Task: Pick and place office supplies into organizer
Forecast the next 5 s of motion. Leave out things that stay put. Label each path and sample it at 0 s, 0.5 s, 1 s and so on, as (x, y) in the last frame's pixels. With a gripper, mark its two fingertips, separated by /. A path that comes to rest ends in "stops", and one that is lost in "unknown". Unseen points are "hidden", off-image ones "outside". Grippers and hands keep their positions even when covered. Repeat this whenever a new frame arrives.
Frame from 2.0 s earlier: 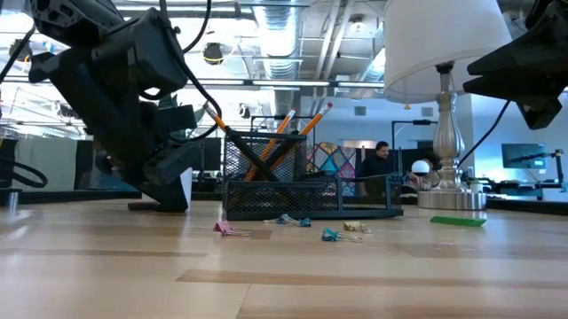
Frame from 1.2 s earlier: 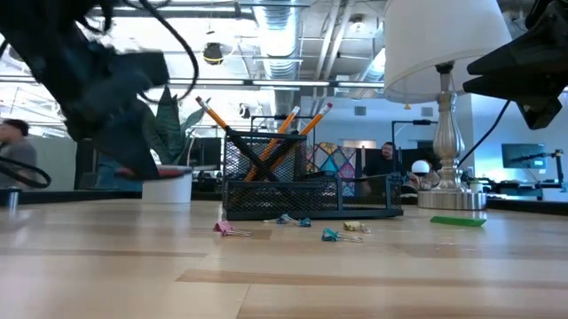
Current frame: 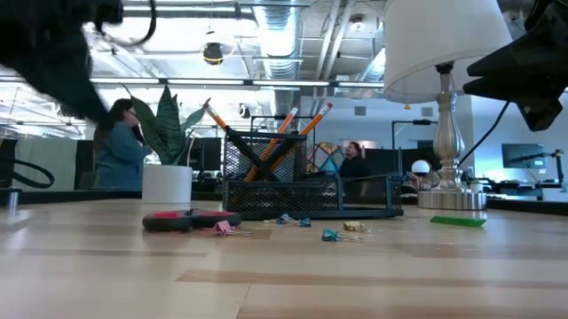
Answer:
red and black scissors: (192, 219) (192, 219) (192, 219) (192, 219) (192, 219) (195, 219) (199, 219) (191, 219) (168, 218) (154, 218) (154, 218)
robot's left gripper: (113, 130)/(113, 130) (136, 195)/(136, 195) (146, 188)/(146, 188) (155, 183)/(155, 183) (156, 194)/(141, 203) (178, 218)/(153, 236) (186, 232)/(163, 248) (190, 250)/(180, 258) (189, 252)/(188, 253) (193, 248)/(193, 249) (196, 247)/(195, 247)
robot's right gripper: (469, 73)/(464, 88) (452, 114)/(452, 125) (427, 158)/(431, 167) (370, 56)/(370, 73) (329, 17)/(330, 34) (326, 26)/(329, 42) (326, 32)/(329, 47) (328, 30)/(330, 46) (338, 17)/(338, 35) (336, 19)/(337, 36) (327, 32)/(330, 47)

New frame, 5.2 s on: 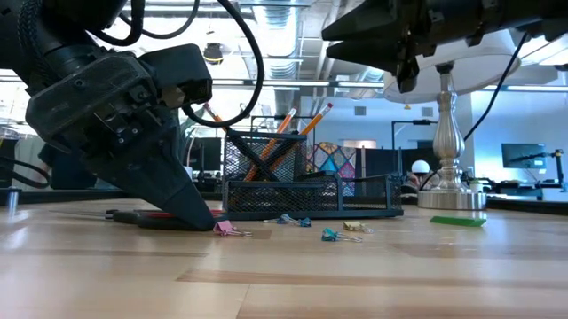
red and black scissors: (154, 218) (154, 218) (153, 212) (152, 206) (151, 199) (168, 111) (185, 22) (230, 4) (284, 14) (329, 82) (412, 223)
robot's left gripper: (196, 246)/(196, 247) (197, 246)/(196, 247) (208, 237)/(208, 237) (208, 230)/(208, 230) (211, 204)/(211, 203) (211, 122)/(210, 119) outside outside outside outside (339, 31)/(339, 31)
robot's right gripper: (323, 38)/(326, 53) (315, 52)/(320, 64) (312, 61)/(317, 72) (311, 64)/(317, 74) (311, 64)/(317, 75) (311, 65)/(317, 76) (311, 65)/(317, 76) outside outside outside outside

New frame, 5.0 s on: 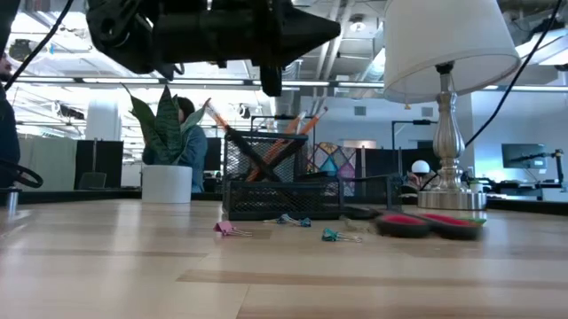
red and black scissors: (412, 223) (447, 227) stops
robot's left gripper: (339, 31)/(339, 31) outside outside outside outside outside outside outside (193, 12)/(193, 12) (196, 22)/(196, 22) (195, 23)/(195, 23)
robot's right gripper: outside outside outside outside/(344, 28) outside outside outside (471, 146)/(475, 157) (471, 211)/(478, 216) (462, 237)/(468, 235) (455, 245)/(457, 244)

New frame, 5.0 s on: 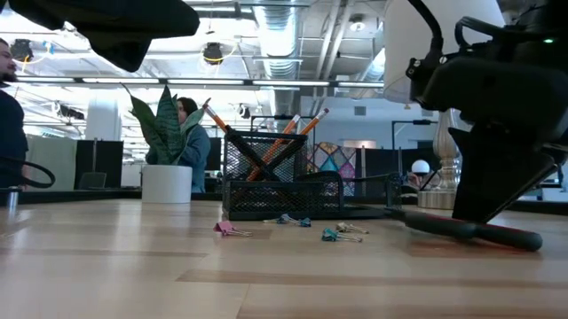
red and black scissors: (449, 227) (433, 146) (412, 69) (342, 34) (317, 31) (300, 39) (278, 42) (279, 33) (274, 62) (270, 80) (270, 89)
robot's left gripper: (195, 23)/(195, 23) (204, 24)/(204, 24) outside outside (157, 8)/(157, 8) (155, 18)/(155, 18) (151, 23)/(151, 23) (150, 25)/(150, 25) (154, 26)/(154, 26) (152, 31)/(152, 31) (151, 31)/(151, 31)
robot's right gripper: (455, 245)/(457, 244) (473, 149)/(474, 150) (421, 86)/(421, 87) (371, 37)/(372, 40) (338, 34)/(340, 37) (330, 29)/(332, 31) (302, 46)/(304, 48) (308, 14)/(310, 16) (298, 54)/(301, 57) (288, 57)/(301, 69) (279, 28)/(290, 40)

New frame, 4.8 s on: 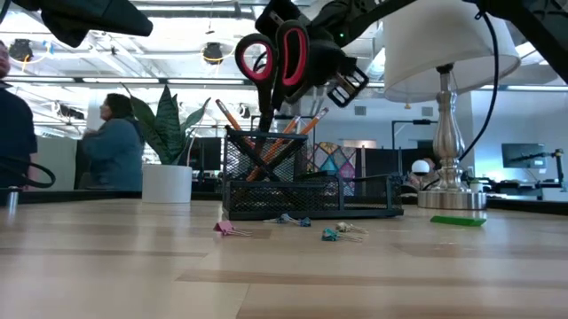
red and black scissors: (270, 89) (270, 89) (270, 89) (270, 89) (256, 89) (252, 88) (259, 87) (264, 89) (264, 89) (264, 86) (266, 80)
robot's left gripper: (152, 31)/(152, 31) (155, 28)/(155, 28) (150, 12)/(150, 12) outside outside outside (208, 47)/(202, 37) (217, 64)/(222, 56) (231, 69)/(237, 61) (244, 52)/(254, 47) (251, 74)/(264, 72)
robot's right gripper: (285, 32)/(298, 45) outside outside (279, 52)/(279, 52) (283, 84)/(283, 84) (330, 69)/(330, 69) outside outside outside outside outside

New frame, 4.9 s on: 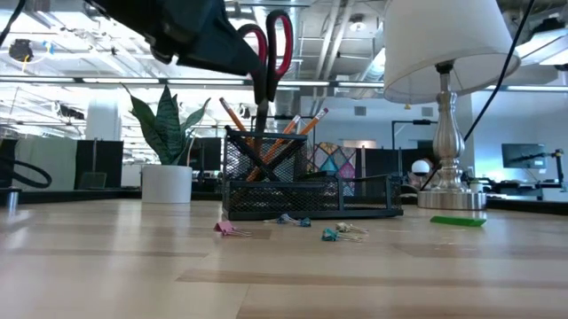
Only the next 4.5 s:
red and black scissors: (265, 81) (266, 78) (264, 76) (265, 53) (265, 48) (264, 64) (264, 59) (269, 47) (275, 31) (272, 36)
black mesh desk organizer: (302, 183) (302, 183) (300, 183) (311, 169) (322, 165) (335, 174) (339, 176) (348, 178) (352, 173) (348, 175)
orange pencil: (256, 149) (257, 149) (257, 149) (270, 128) (276, 124) (271, 141) (276, 135) (286, 137) (300, 121) (303, 133)
orange pencil: (264, 159) (264, 159) (264, 159) (281, 140) (289, 138) (288, 153) (292, 147) (299, 143) (298, 142) (293, 152)
orange pencil: (285, 152) (285, 152) (284, 152) (300, 134) (304, 132) (301, 148) (309, 141) (313, 142) (313, 141) (306, 150)
robot's left gripper: (249, 71)/(262, 69) (251, 74)/(267, 71) (254, 59)/(269, 56) (261, 46)/(263, 45) (256, 37)/(258, 36) (256, 45)/(257, 44) (256, 36)/(257, 35) (259, 20)/(260, 18) (260, 14)/(261, 12) (262, 10)/(263, 9)
robot's right gripper: outside outside outside outside outside outside (351, 117)/(351, 117) (351, 145)/(351, 145) (328, 175)/(328, 175) (323, 175)/(323, 175)

